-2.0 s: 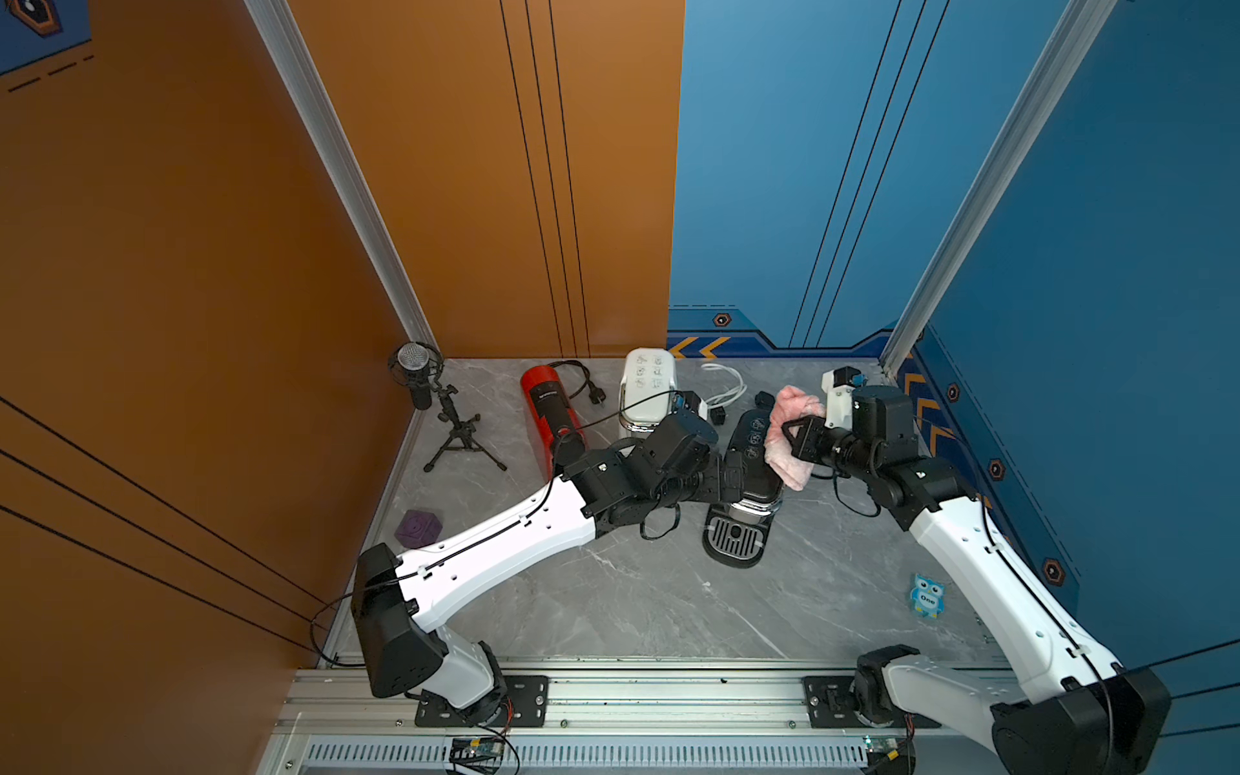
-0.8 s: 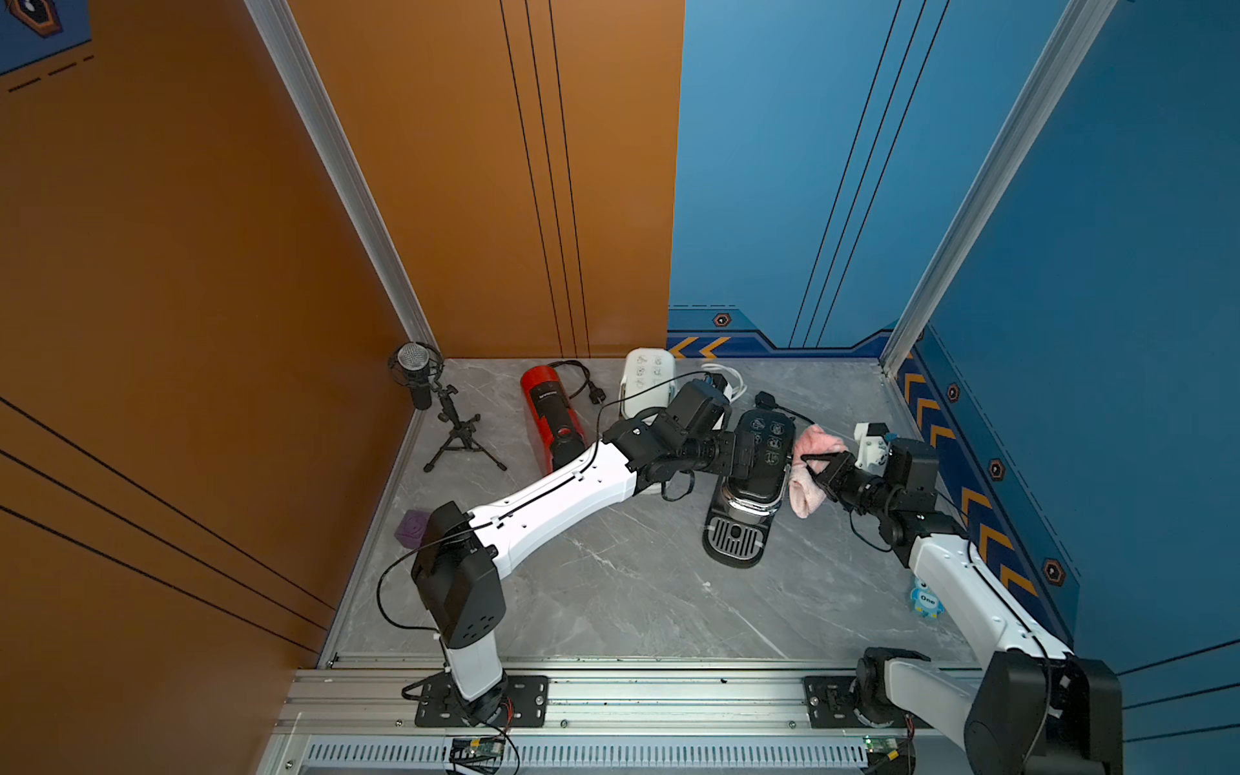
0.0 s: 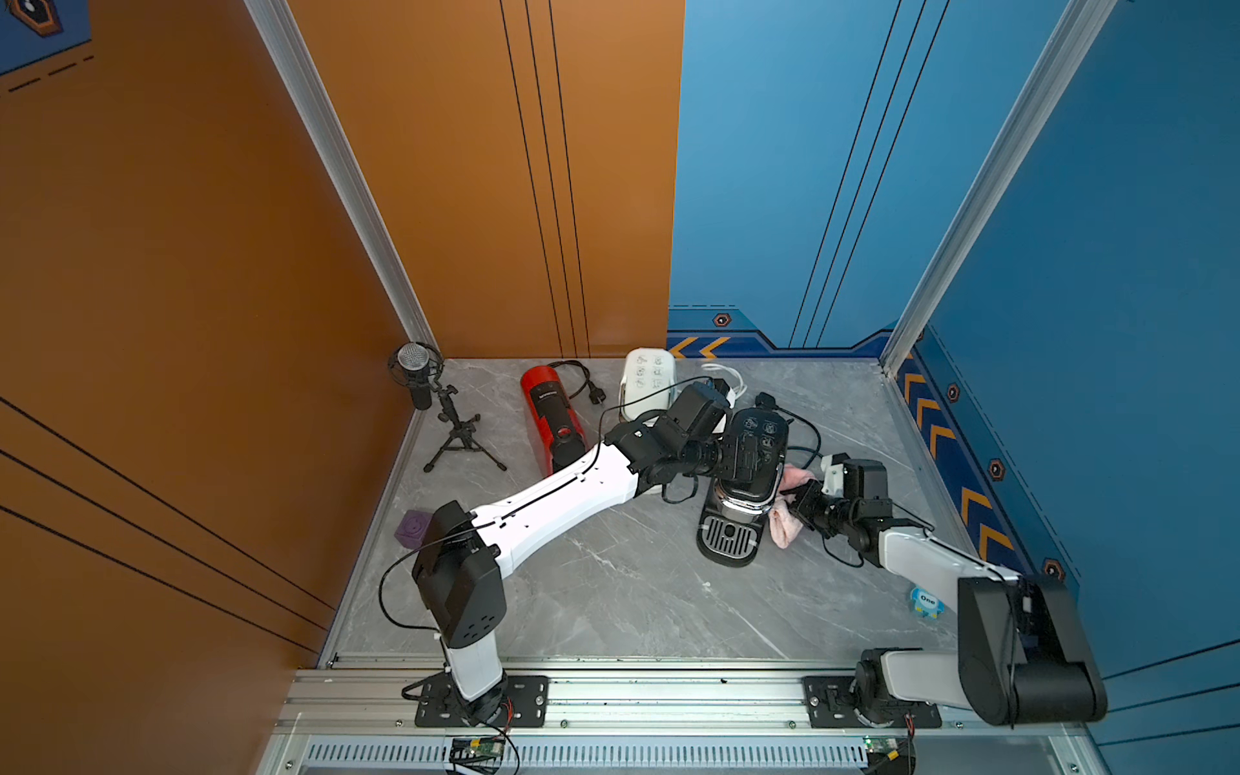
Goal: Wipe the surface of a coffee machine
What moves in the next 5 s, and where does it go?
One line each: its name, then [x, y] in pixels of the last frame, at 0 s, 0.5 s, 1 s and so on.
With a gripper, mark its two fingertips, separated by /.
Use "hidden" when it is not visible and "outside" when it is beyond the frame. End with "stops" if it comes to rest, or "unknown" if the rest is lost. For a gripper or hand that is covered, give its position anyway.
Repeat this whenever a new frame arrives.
pink cloth: [789, 506] [798, 463] [783, 515] [783, 521] [784, 522] [816, 498] [814, 483] [793, 491] [793, 514] [810, 509] [839, 502]
black coffee machine: [742, 486] [742, 486] [740, 486] [740, 486] [740, 486] [740, 486] [740, 486] [740, 487] [741, 489] [749, 495] [765, 498]
robot's left gripper: [718, 454]/[763, 460] [722, 459]/[768, 465] [723, 466]/[769, 472] [723, 469]/[768, 475] [722, 474]/[767, 481] [712, 489]/[760, 497] [710, 486]/[759, 497] [713, 487]/[762, 498] [721, 494]/[771, 503] [734, 514]/[787, 525] [759, 521]/[813, 535]
robot's right gripper: [778, 495]/[782, 498] [788, 453]/[792, 456] [773, 506]/[777, 510] [794, 436]/[798, 439] [772, 503]/[777, 506] [810, 488]/[816, 491] [803, 459]/[808, 462] [774, 506]/[779, 509] [790, 498]/[795, 501] [801, 497]/[807, 501] [839, 495]/[845, 499]

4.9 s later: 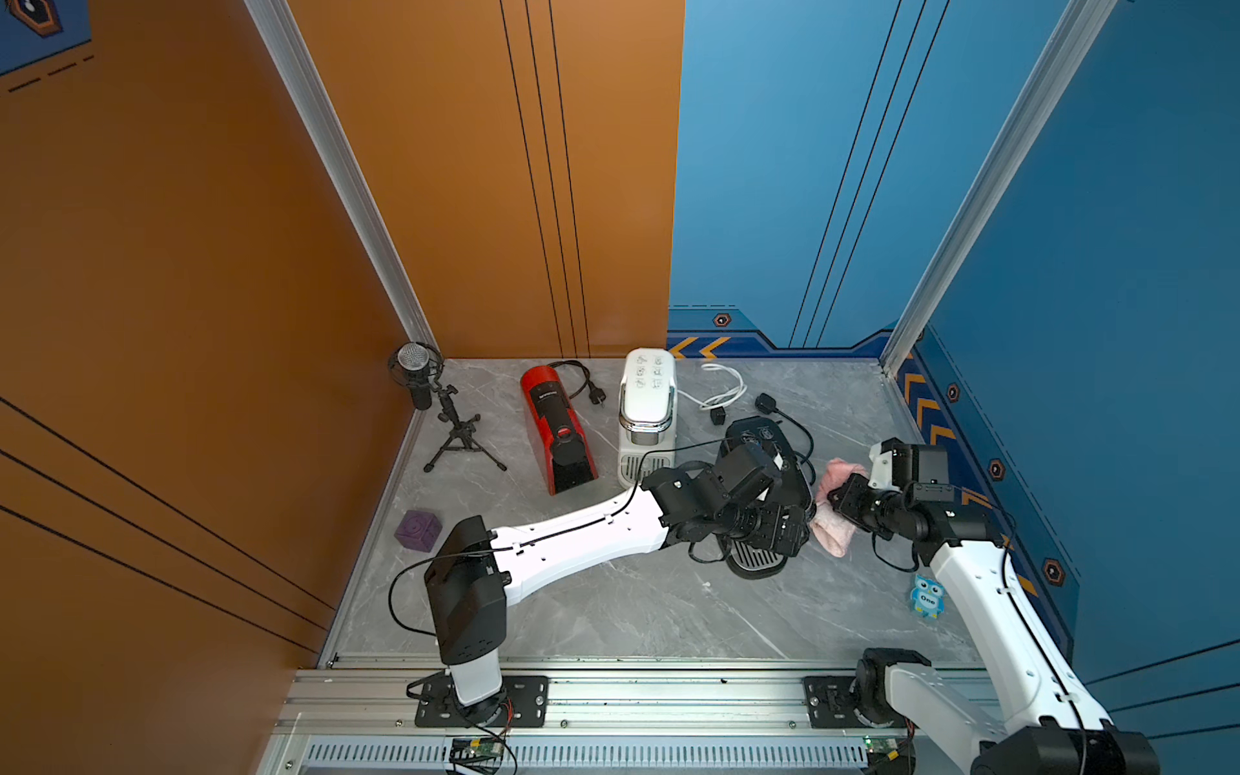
pink cloth: [835, 506] [852, 484] [808, 458] [761, 466] [754, 460] [745, 454] [733, 449] [721, 444] [715, 441] [718, 427] [744, 398]
robot's left gripper: [755, 522]/[809, 536] [747, 527]/[799, 544] [699, 459]/[743, 462] [742, 445]/[768, 442] [751, 438]/[761, 436] [745, 424]/[750, 423] [721, 423]/[725, 421] [715, 409]/[723, 405] [729, 421]/[732, 420] [714, 401]/[717, 400] [753, 372]/[757, 371]
robot's right gripper: [830, 495]/[836, 499] [853, 470]/[858, 475] [786, 449]/[790, 449] [738, 458]/[741, 457] [732, 452]/[735, 452] [722, 443]/[730, 442] [715, 451]/[726, 448] [707, 442]/[709, 441] [704, 451]/[706, 450] [760, 445]/[789, 445] [794, 478]/[833, 482]

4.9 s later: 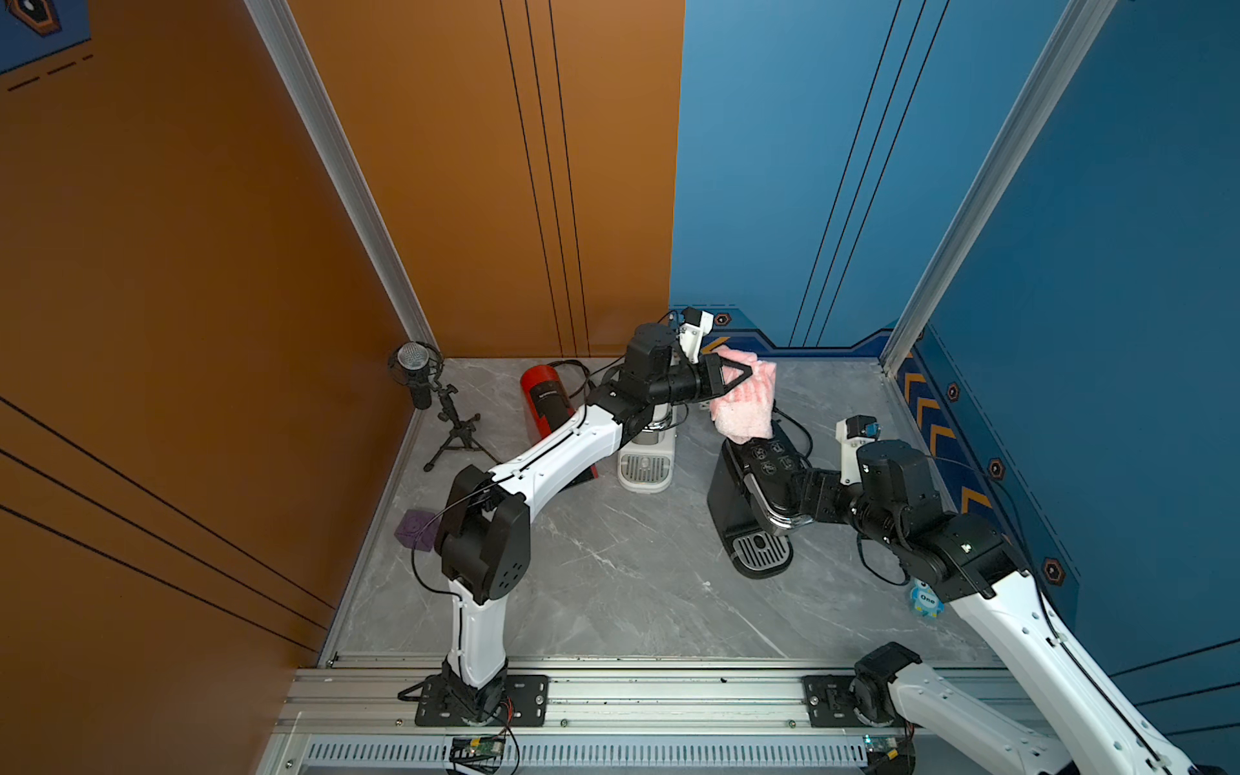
pink cloth: [742, 395] [753, 410] [758, 417] [767, 427] [763, 434] [746, 454] [732, 487] [744, 474] [773, 448] [754, 468] [736, 488]
black coffee machine: [759, 496] [759, 496] [759, 496] [769, 506] [775, 513] [781, 519] [788, 525] stops
robot's left gripper: [748, 372]/[751, 371] [761, 400]/[766, 400] [759, 402]/[764, 403] [770, 414]/[775, 414] [759, 415]/[764, 415] [746, 446]/[751, 446] [738, 478]/[744, 479] [746, 477]/[751, 477] [775, 432]/[781, 432] [771, 445]/[776, 446] [746, 485]/[751, 486]

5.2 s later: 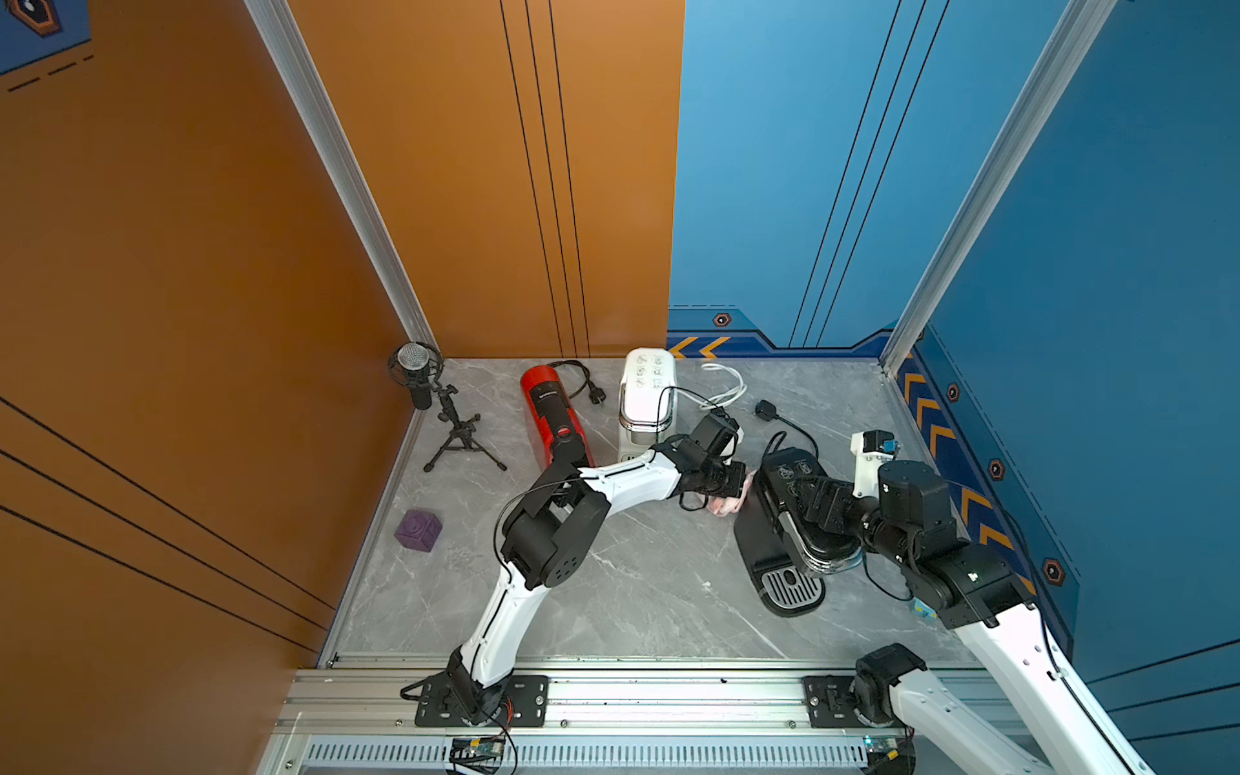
pink cloth: [732, 492] [759, 449] [750, 463] [727, 500] [734, 492] [740, 501] [740, 522] [741, 537] [742, 544] stops
robot's left gripper: [745, 486]/[750, 487] [765, 441]/[771, 442] [764, 457]/[769, 458] [740, 490]/[745, 491] [744, 476]/[749, 478] [741, 478]/[748, 482] [733, 497]/[740, 501] [730, 491]/[737, 493] [727, 530]/[733, 531] [736, 489]/[744, 489] [718, 538]/[725, 537]
robot's right gripper: [795, 483]/[832, 490] [795, 484]/[833, 491] [795, 484]/[833, 491] [794, 484]/[833, 491] [795, 485]/[834, 493] [799, 484]/[839, 495] [802, 493]/[840, 504] [801, 495]/[838, 507] [803, 500]/[839, 512] [800, 509]/[839, 523] [800, 513]/[837, 528]

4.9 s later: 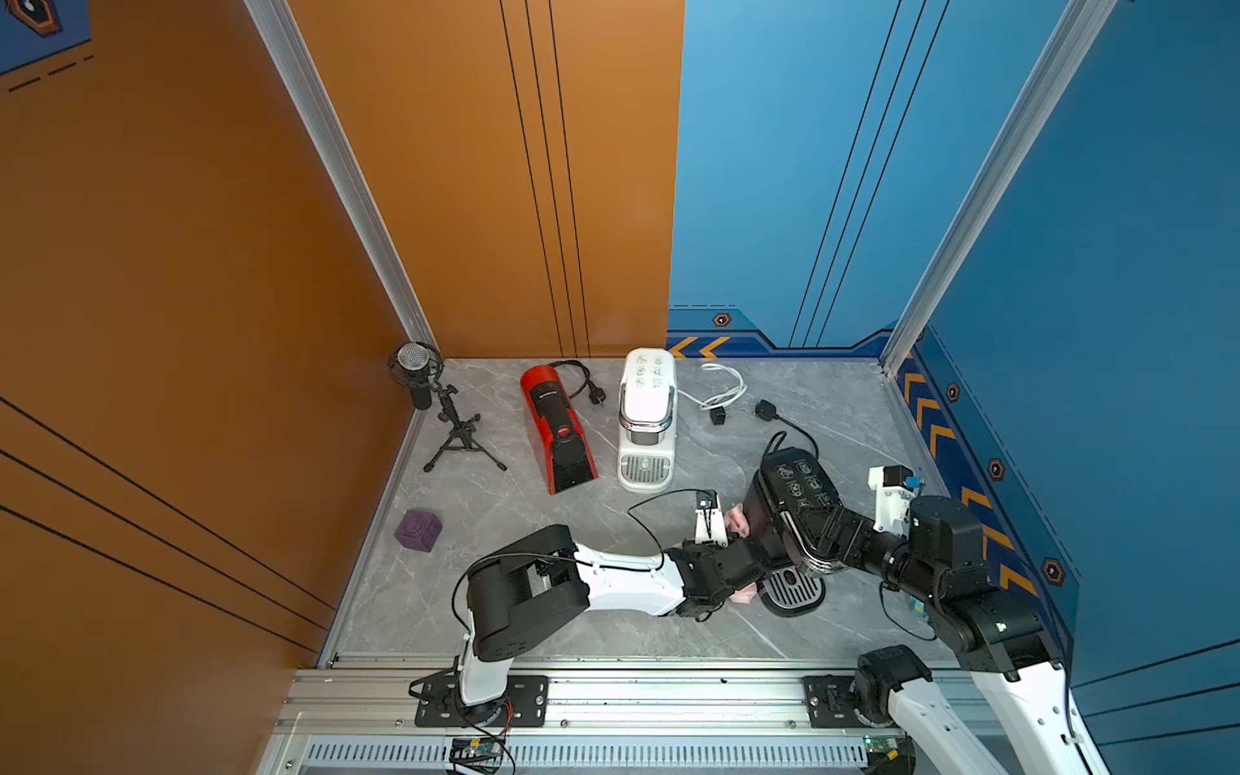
pink cloth: [744, 554] [752, 535] [742, 552] [707, 564] [715, 580] [713, 582] [677, 526] [670, 475] [705, 449] [733, 448] [747, 455]
robot's left gripper: [720, 533]/[726, 532] [731, 508]/[738, 508] [730, 525]/[736, 525] [694, 533]/[700, 533] [692, 502]/[698, 502] [719, 561]/[725, 563] [652, 494]/[658, 494] [655, 440]/[660, 439] [712, 425]/[715, 423] [744, 428]/[747, 426] [736, 427]/[755, 414]
robot's right gripper: [799, 512]/[837, 527] [802, 514]/[840, 530] [827, 495]/[871, 516] [880, 507]/[924, 535] [878, 538]/[907, 570] [830, 561]/[840, 584] [884, 509]/[898, 543] [821, 437]/[836, 457] [724, 458]/[742, 468] [728, 433]/[731, 437] [748, 432]/[749, 433]

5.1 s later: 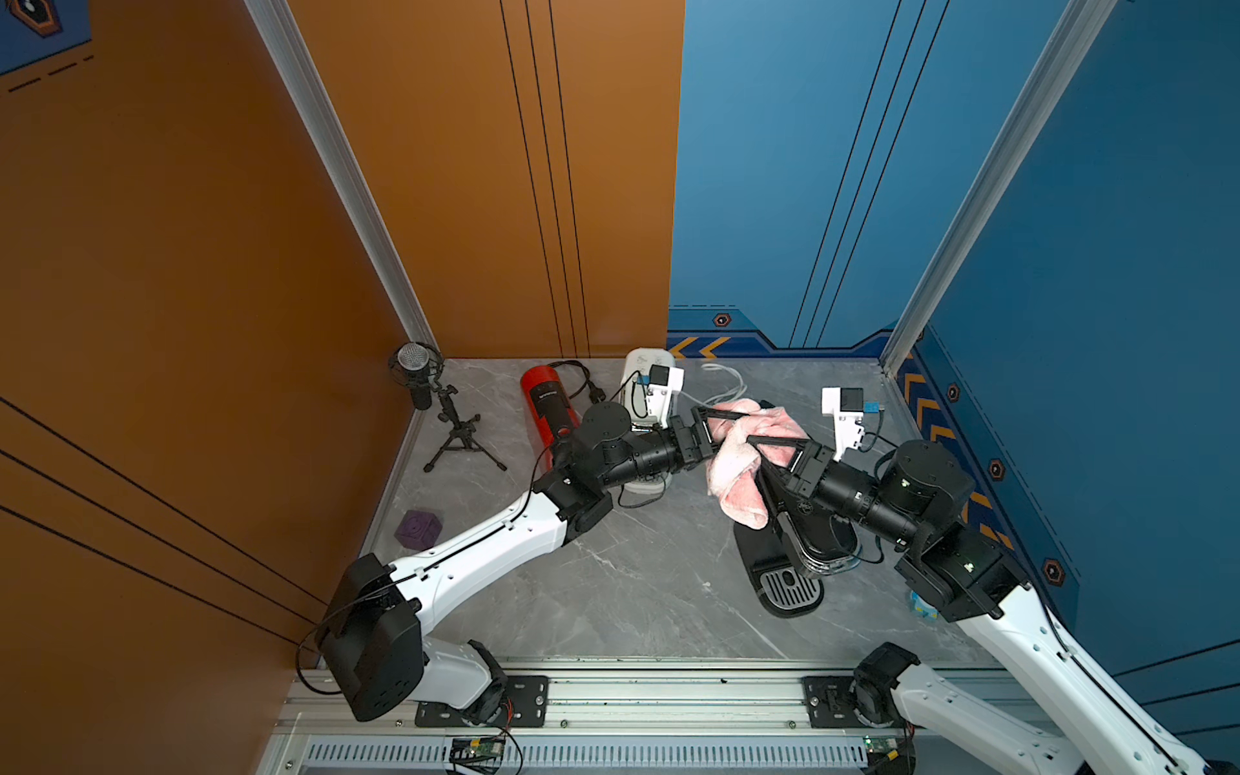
pink cloth: [750, 457] [818, 467] [878, 459] [872, 517] [829, 554] [816, 544] [800, 512] [794, 495] [815, 508] [831, 549] [813, 563]
black coffee machine: [792, 529] [792, 529] [792, 529] [790, 528] [785, 527] [771, 523] [759, 515] stops
robot's left gripper: [728, 432]/[747, 418] [697, 455]/[723, 457] [717, 575]/[752, 600] [715, 552]/[753, 567] [710, 546]/[748, 557] [706, 543]/[743, 552] [707, 540]/[744, 547] [701, 536]/[739, 540] [705, 536]/[743, 541] [699, 527]/[737, 533] [678, 457]/[728, 471]
robot's right gripper: [748, 440]/[750, 442] [819, 454]/[824, 456] [885, 448]/[890, 452] [869, 531]/[872, 538] [823, 531]/[826, 537] [805, 527]/[808, 532] [787, 498]/[791, 503] [776, 478]/[780, 483] [814, 496]/[818, 501] [840, 530]/[844, 534] [815, 555]/[816, 560]

